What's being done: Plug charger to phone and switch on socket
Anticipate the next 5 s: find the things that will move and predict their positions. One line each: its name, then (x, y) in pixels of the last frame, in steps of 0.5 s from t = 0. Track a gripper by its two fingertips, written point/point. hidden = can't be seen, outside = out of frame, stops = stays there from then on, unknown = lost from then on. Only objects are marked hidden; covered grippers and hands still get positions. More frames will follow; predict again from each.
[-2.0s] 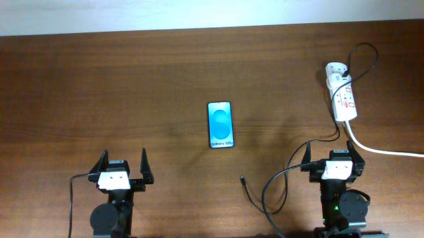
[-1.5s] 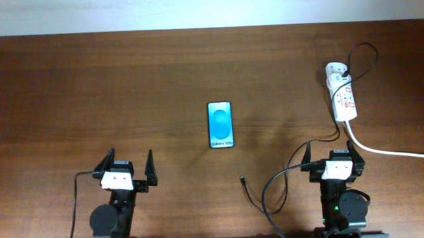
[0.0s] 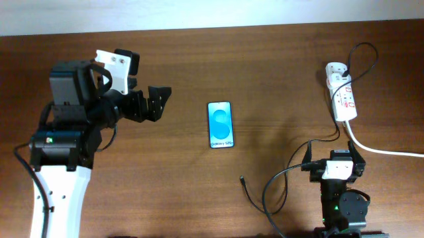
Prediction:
robot's left gripper: (136, 83)/(169, 90) (160, 90)/(193, 94) (161, 100)/(195, 97) (198, 117)/(229, 112) (206, 124)/(234, 120) (207, 120)/(236, 121) (204, 117)/(233, 117) (206, 120)/(235, 118) stops

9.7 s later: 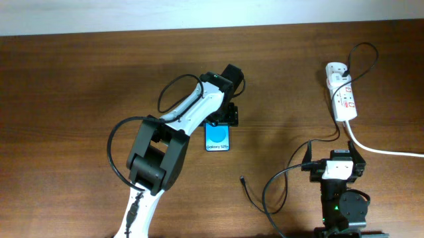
blue Galaxy smartphone: (217, 128) (209, 126) (201, 124) (196, 122) (198, 120) (199, 117) (201, 112) (201, 105) (202, 99) (200, 74) (194, 62)
robot's left gripper: (206, 125)/(230, 125) (206, 125)/(229, 125) (198, 125)/(221, 124) (184, 118)/(206, 115) (187, 113)/(210, 109) (186, 115)/(213, 112) (188, 119)/(211, 115) (187, 121)/(208, 116) (190, 102)/(212, 96) (198, 78)/(204, 59) (195, 70)/(194, 46)

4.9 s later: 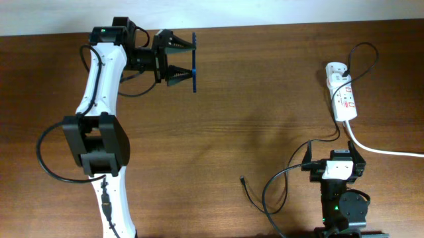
robot's right gripper: (310, 141)/(348, 141) (310, 141)/(348, 141) (310, 141)/(348, 141) (310, 141)/(348, 141) (310, 141)/(348, 141) (310, 141)/(348, 141) (286, 147)/(322, 130) (270, 119)/(291, 95) (192, 85)/(225, 77) (179, 75)/(201, 71) (184, 72)/(196, 70)

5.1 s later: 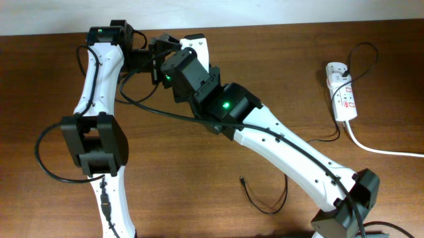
blue Galaxy smartphone: hidden hidden hidden hidden (223, 59) (209, 64) (200, 63) (197, 62) (196, 60) (195, 61) (184, 52)
robot's left gripper: (193, 73)/(192, 46) (194, 73)/(192, 46) (197, 77)/(196, 42) (197, 79)/(197, 44) (197, 80)/(198, 45) (195, 82)/(199, 55) (199, 66)/(200, 49) (200, 60)/(200, 52) (200, 59)/(200, 53) (200, 58)/(200, 58) (188, 51)/(188, 51)
robot's right gripper: (183, 71)/(196, 69) (187, 70)/(194, 69) (193, 69)/(194, 69) (230, 67)/(230, 67) (236, 59)/(236, 59) (211, 67)/(211, 68) (204, 65)/(204, 66) (202, 59)/(202, 60) (203, 61)/(203, 61) (200, 56)/(200, 65) (279, 52)/(303, 79)

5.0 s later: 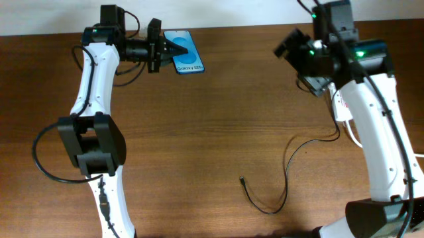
blue Galaxy smartphone: (184, 52) (175, 53) (161, 51) (154, 50) (154, 51) (154, 51) (154, 51) (150, 33) (176, 32) (189, 34) (189, 34)
black charger cable: (314, 139) (314, 139) (314, 139) (314, 139) (314, 139) (314, 139) (314, 139) (308, 122) (292, 101) (286, 93) (283, 92)
robot's left gripper: (188, 51)/(188, 51) (179, 56)/(179, 56) (165, 53)/(165, 53) (157, 54)/(157, 54) (157, 54)/(157, 54) (157, 54)/(157, 54) (157, 54)/(157, 54) (159, 41)/(159, 41) (181, 32)/(181, 32) (193, 35)/(193, 35) (193, 35)/(193, 35)
robot's right gripper: (279, 52)/(303, 79) (287, 93)/(320, 106) (249, 175)/(267, 173) (239, 190)/(250, 187) (242, 190)/(248, 188) (243, 189)/(247, 188) (242, 188)/(246, 187) (235, 169)/(235, 169) (214, 103)/(214, 103) (203, 90)/(203, 89) (198, 90)/(198, 90)

